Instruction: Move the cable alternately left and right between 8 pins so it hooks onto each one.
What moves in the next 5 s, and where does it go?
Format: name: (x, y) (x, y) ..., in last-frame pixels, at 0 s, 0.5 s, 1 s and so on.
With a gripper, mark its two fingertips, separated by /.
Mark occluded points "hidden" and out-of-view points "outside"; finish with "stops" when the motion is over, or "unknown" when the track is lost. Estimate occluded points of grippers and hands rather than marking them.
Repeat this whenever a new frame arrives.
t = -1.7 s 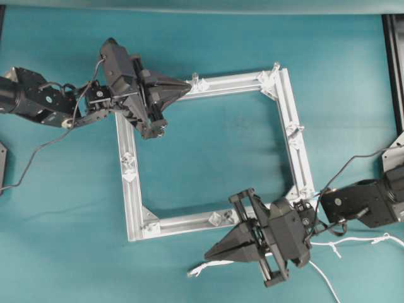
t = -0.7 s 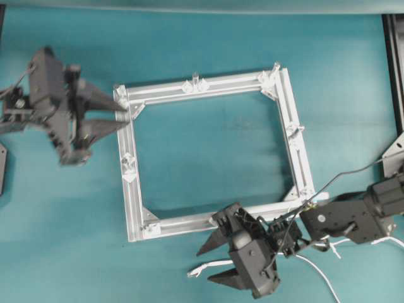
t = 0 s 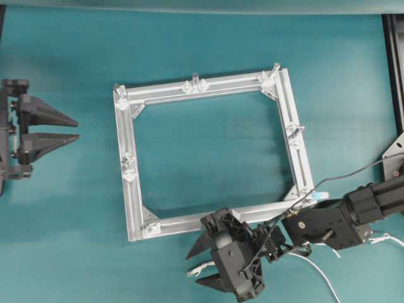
white cable: (309, 251) (311, 252) (313, 252) (318, 250) (324, 244) (317, 238) (312, 242) (309, 243) (308, 244) (308, 245) (298, 245)
left gripper: (79, 124)/(80, 136) (68, 128)/(69, 140) (57, 131)/(57, 143) (57, 131)/(57, 143) (57, 131)/(57, 144) (57, 131)/(57, 144) (51, 130)/(52, 143) stops
right gripper: (186, 259)/(195, 282) (191, 270)/(197, 285) (197, 281)/(200, 288) (204, 274)/(207, 281) (235, 224)/(236, 231) (221, 170)/(222, 177) (197, 171)/(198, 177) (185, 192)/(186, 198) (181, 226)/(182, 232) (176, 260)/(177, 266) (150, 262)/(151, 268)

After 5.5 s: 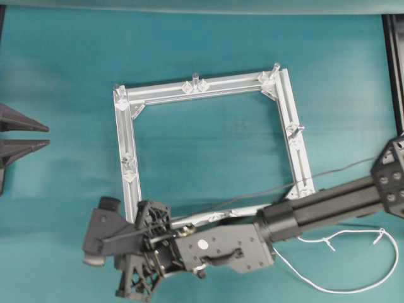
white cable: (285, 246) (278, 241) (268, 236) (263, 231) (258, 226) (248, 220) (237, 215) (224, 211) (212, 206) (203, 200) (198, 194)
right gripper: (117, 256)/(119, 262) (105, 223)/(107, 229) (106, 199)/(107, 206) (122, 183)/(124, 189) (139, 167)/(141, 173) (136, 137)/(137, 143) (118, 120)/(118, 126) (97, 108)/(97, 114) (91, 87)/(90, 93) (94, 66)/(92, 72) (107, 69)/(106, 75)

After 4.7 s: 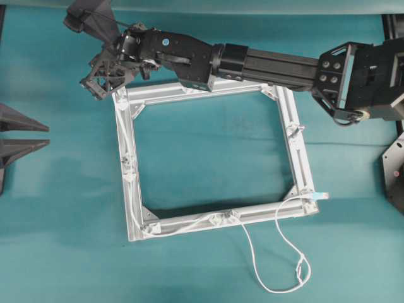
white cable: (200, 197) (196, 191) (192, 187) (188, 186) (186, 185) (184, 179) (185, 167) (188, 160) (189, 155) (191, 150) (193, 146)
right gripper: (95, 59)/(93, 65) (114, 75)/(114, 81) (129, 93)/(130, 100) (138, 115)/(139, 121) (140, 131)/(142, 136) (180, 134)/(183, 139) (221, 103)/(223, 109) (254, 80)/(256, 86) (272, 68)/(274, 74) (289, 67)/(291, 72) (298, 48)/(301, 53)

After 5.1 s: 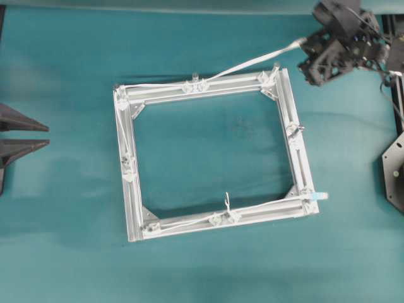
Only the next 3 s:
right gripper: (300, 43)/(303, 49) (293, 51)/(295, 56) (289, 72)/(290, 78) (295, 78)/(286, 91) (305, 82)/(287, 100) (323, 82)/(307, 98) (320, 96)/(309, 116)

